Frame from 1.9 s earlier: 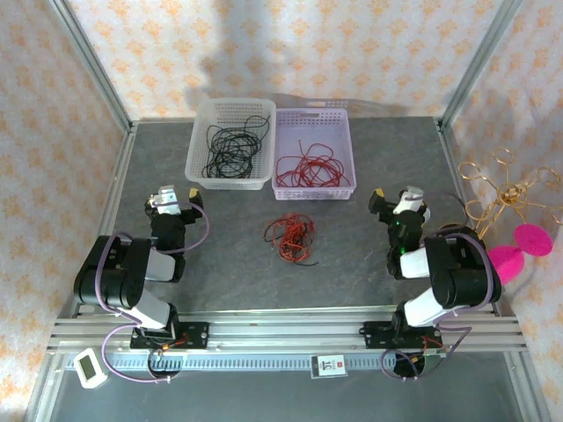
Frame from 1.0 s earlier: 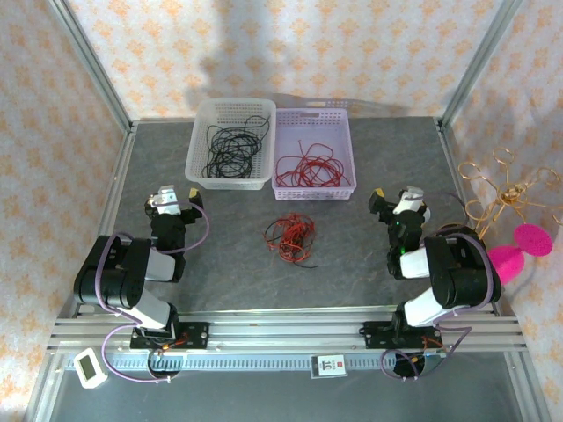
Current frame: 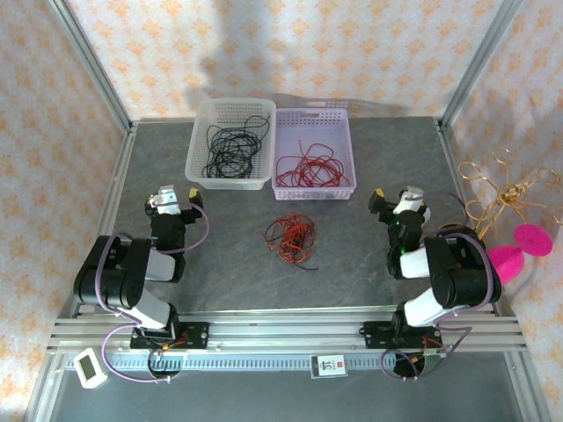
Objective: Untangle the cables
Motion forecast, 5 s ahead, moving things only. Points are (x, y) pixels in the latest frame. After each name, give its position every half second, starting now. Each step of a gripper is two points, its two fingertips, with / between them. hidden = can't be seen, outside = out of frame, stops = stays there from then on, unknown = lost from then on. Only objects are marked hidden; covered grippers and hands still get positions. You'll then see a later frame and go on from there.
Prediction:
black cable: (298, 244) (298, 244) (298, 244) (298, 244) (298, 244) (298, 244) (298, 244) (299, 243) (301, 242) (295, 214) (290, 205)
robot's left gripper: (159, 195)/(191, 190) (159, 195)/(191, 190) (159, 195)/(191, 190) (152, 180)/(184, 169) (209, 203)/(231, 200) (241, 219)/(256, 220) (251, 223)/(267, 226) (253, 223)/(268, 226) (258, 223)/(273, 227) (275, 207)/(288, 218) (282, 182)/(296, 198)
robot's right gripper: (381, 190)/(411, 197) (381, 190)/(411, 197) (390, 179)/(422, 186) (396, 176)/(421, 192) (356, 194)/(378, 203) (323, 216)/(339, 218) (313, 222)/(329, 222) (308, 232)/(317, 231) (314, 224)/(314, 224) (310, 177)/(310, 177) (307, 166)/(307, 166)

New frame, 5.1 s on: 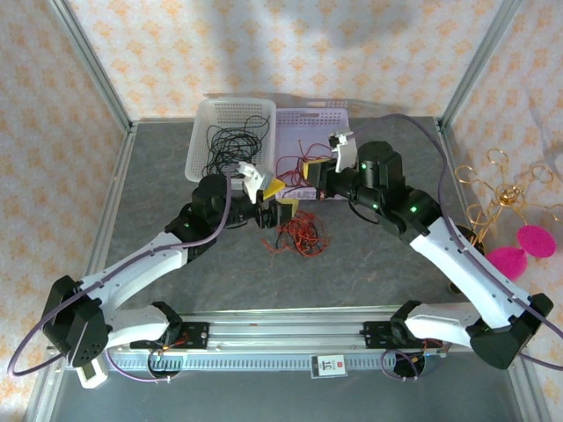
black cable: (289, 204) (289, 200) (289, 192) (284, 161) (242, 115) (238, 136) (238, 149) (236, 154) stops
robot's left gripper: (284, 185)/(297, 201) (294, 190)/(294, 191) (286, 187)/(286, 187) (278, 170)/(279, 171) (235, 103)/(235, 103) (242, 131)/(242, 131) (240, 150)/(243, 150) (221, 167)/(238, 165) (261, 211)/(275, 216) (274, 231)/(286, 236) (284, 228)/(284, 229)
robot's right gripper: (306, 166)/(306, 166) (306, 165)/(306, 165) (315, 167)/(325, 172) (338, 160)/(360, 160) (325, 177)/(347, 177) (331, 203)/(348, 205) (330, 217)/(344, 219) (321, 223)/(333, 225) (331, 215)/(345, 218) (339, 223)/(352, 227) (337, 227)/(350, 230)

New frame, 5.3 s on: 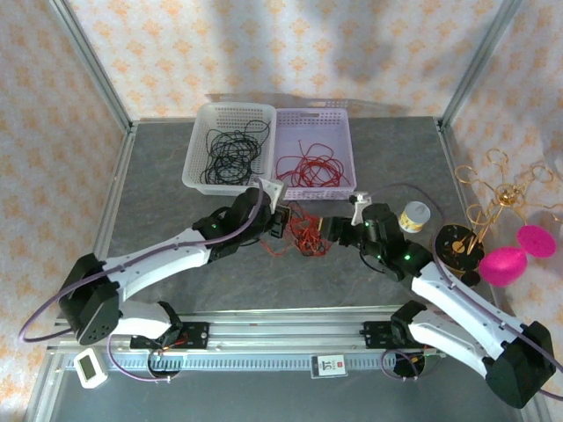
black cable: (297, 222) (299, 210) (295, 185) (281, 127) (284, 124) (290, 143) (293, 150) (273, 143) (252, 128) (240, 127) (236, 144)
robot's left gripper: (287, 209)/(287, 210) (290, 193)/(291, 193) (290, 168)/(291, 168) (265, 121)/(266, 121) (280, 126)/(280, 126) (287, 157)/(288, 157) (271, 159)/(271, 159) (262, 158)/(263, 158) (242, 117)/(243, 117) (223, 113)/(223, 113) (229, 149)/(230, 149)
robot's right gripper: (322, 221)/(337, 220) (299, 201)/(312, 196) (298, 201)/(310, 202) (315, 217)/(328, 219) (314, 188)/(334, 187) (305, 145)/(318, 144) (332, 139)/(335, 139) (339, 139)/(358, 139) (332, 171)/(358, 170) (332, 203)/(354, 203) (326, 218)/(346, 220)

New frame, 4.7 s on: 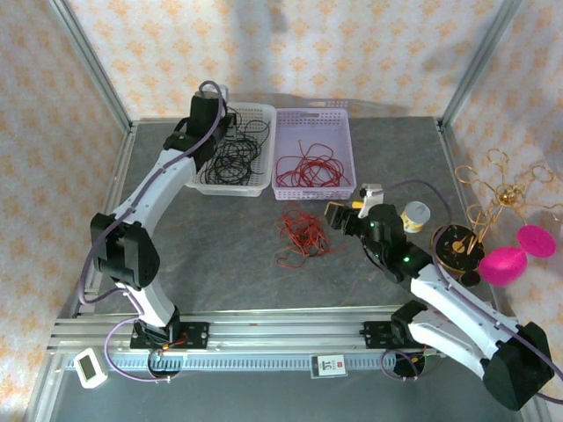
black cable: (234, 132) (237, 152) (236, 157) stops
red cable: (302, 229) (302, 229) (302, 229) (302, 229) (301, 230) (301, 228) (300, 221) (300, 219) (300, 218) (299, 208) (298, 194)
robot's left gripper: (223, 118)/(224, 118) (227, 153)/(232, 154) (212, 162)/(228, 160) (229, 212)/(242, 211) (233, 216)/(246, 216) (238, 220)/(251, 220) (252, 213)/(263, 214) (269, 196)/(279, 202) (285, 199)/(294, 208) (286, 196)/(289, 199) (279, 206)/(280, 206)
robot's right gripper: (331, 204)/(353, 204) (324, 222)/(342, 223) (300, 221)/(317, 217) (282, 209)/(299, 207) (278, 218)/(293, 219) (282, 209)/(285, 210) (293, 193)/(295, 193) (290, 193)/(291, 192) (288, 198)/(289, 197) (292, 193)/(293, 192) (298, 173)/(299, 172)

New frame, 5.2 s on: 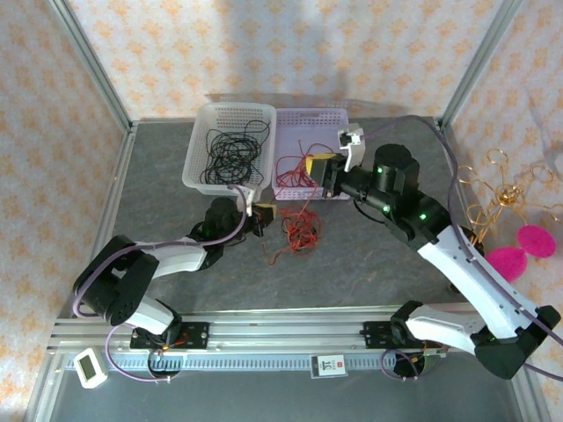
red cable: (297, 189) (303, 168) (309, 143) (314, 121) (312, 139) (312, 148) stops
red cable: (292, 239) (292, 238) (293, 237) (293, 236) (293, 236) (293, 236) (293, 236) (293, 233) (292, 218) (291, 203) (288, 177)
robot's left gripper: (274, 207)/(274, 207) (275, 199)/(275, 199) (260, 175)/(274, 180) (247, 206)/(260, 210) (246, 216)/(259, 218) (250, 246)/(263, 241) (271, 256)/(281, 246) (271, 246)/(271, 246) (276, 204)/(276, 204) (280, 168)/(280, 168) (283, 124)/(283, 124)
robot's right gripper: (308, 159)/(309, 159) (326, 135)/(326, 135) (319, 96)/(319, 96) (312, 88)/(312, 88) (308, 126)/(319, 127) (333, 135)/(352, 137) (345, 187)/(363, 189) (348, 191)/(365, 194) (327, 199)/(342, 200) (302, 197)/(316, 193) (284, 188)/(297, 177)

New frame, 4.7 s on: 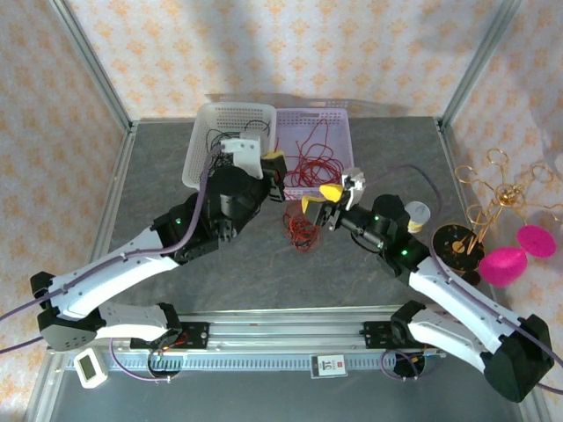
tangle of red and black cables: (302, 228) (292, 228) (282, 229) stops
red cable: (291, 200) (286, 166) (282, 132) (291, 129) (297, 141) (310, 130) (311, 126) (301, 148) (301, 159) stops
robot's left gripper: (280, 153)/(280, 153) (282, 114)/(282, 114) (263, 67)/(264, 67) (273, 52)/(274, 52) (300, 80)/(300, 80) (284, 97)/(302, 102) (255, 150)/(283, 157) (248, 190)/(269, 193) (250, 203)/(273, 206) (247, 228)/(266, 226) (252, 253)/(267, 242)
robot's right gripper: (304, 198)/(320, 188) (279, 185)/(291, 176) (281, 219)/(289, 216) (305, 210)/(325, 204) (300, 151)/(323, 139) (310, 129)/(310, 129) (323, 90)/(323, 90) (313, 132)/(313, 132) (304, 154)/(316, 154) (316, 147)/(332, 148) (318, 187)/(333, 188)

